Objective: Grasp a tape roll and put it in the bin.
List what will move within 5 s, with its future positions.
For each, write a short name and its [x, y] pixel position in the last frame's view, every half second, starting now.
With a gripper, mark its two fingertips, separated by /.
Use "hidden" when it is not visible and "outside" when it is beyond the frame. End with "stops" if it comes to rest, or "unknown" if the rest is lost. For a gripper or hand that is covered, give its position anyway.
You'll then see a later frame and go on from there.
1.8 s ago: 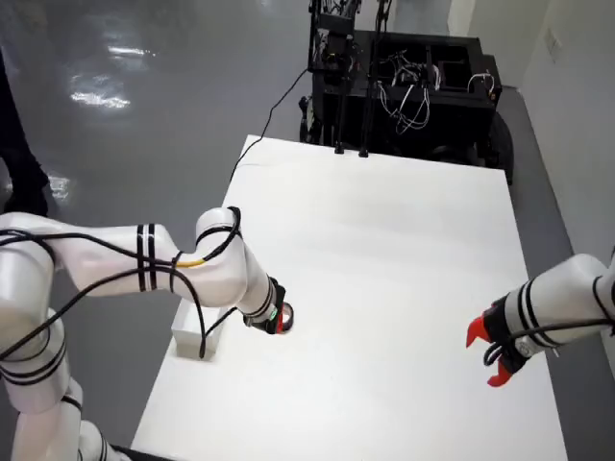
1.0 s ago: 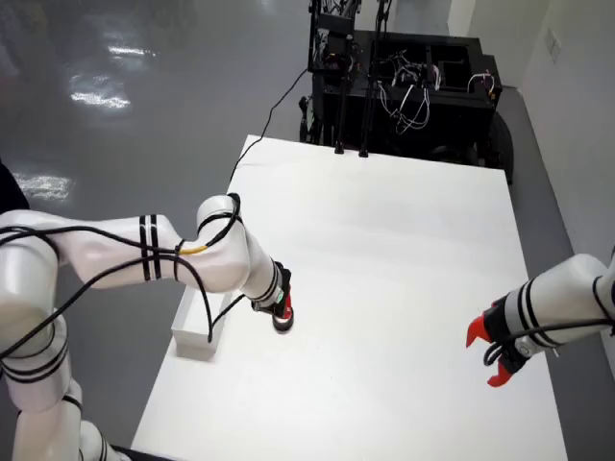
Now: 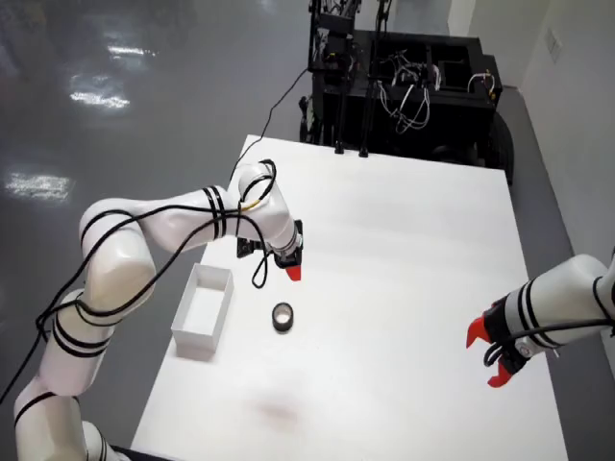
black tape roll: [283, 317] [283, 317] [283, 317] [283, 317] [283, 317] [283, 319] [283, 319] [274, 293] [246, 272] [209, 263] [198, 273]
gripper: [298, 249]/[298, 280] [288, 257]/[286, 284] [286, 274]/[283, 300] [290, 286]/[286, 312] [294, 296]/[290, 321] [292, 311]/[292, 312] [289, 314]/[289, 315] [282, 287]/[282, 288] [253, 260]/[252, 260] [211, 252]/[211, 252] [199, 263]/[199, 263]

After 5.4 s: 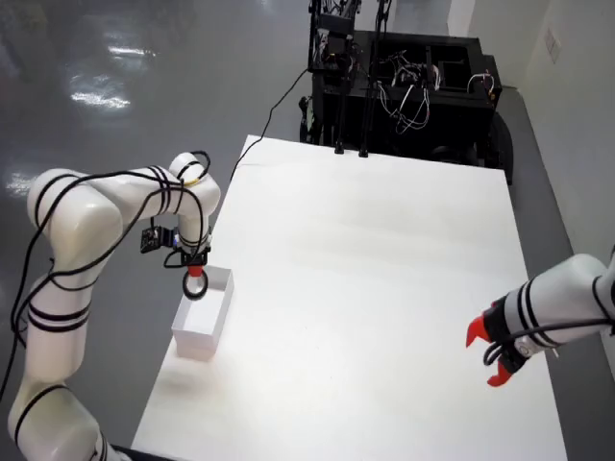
black tape roll: [195, 284] [199, 293] [202, 310] [200, 307] [200, 307] hidden hidden hidden hidden hidden hidden
gripper: [200, 273]/[200, 273] [205, 282]/[205, 283] [206, 273]/[205, 298] [210, 288]/[210, 289] [230, 287]/[230, 288] [266, 308]/[265, 308] [293, 335]/[293, 336] [298, 360]/[298, 360] [293, 374]/[293, 374] [289, 372]/[288, 372] [285, 354]/[285, 355]

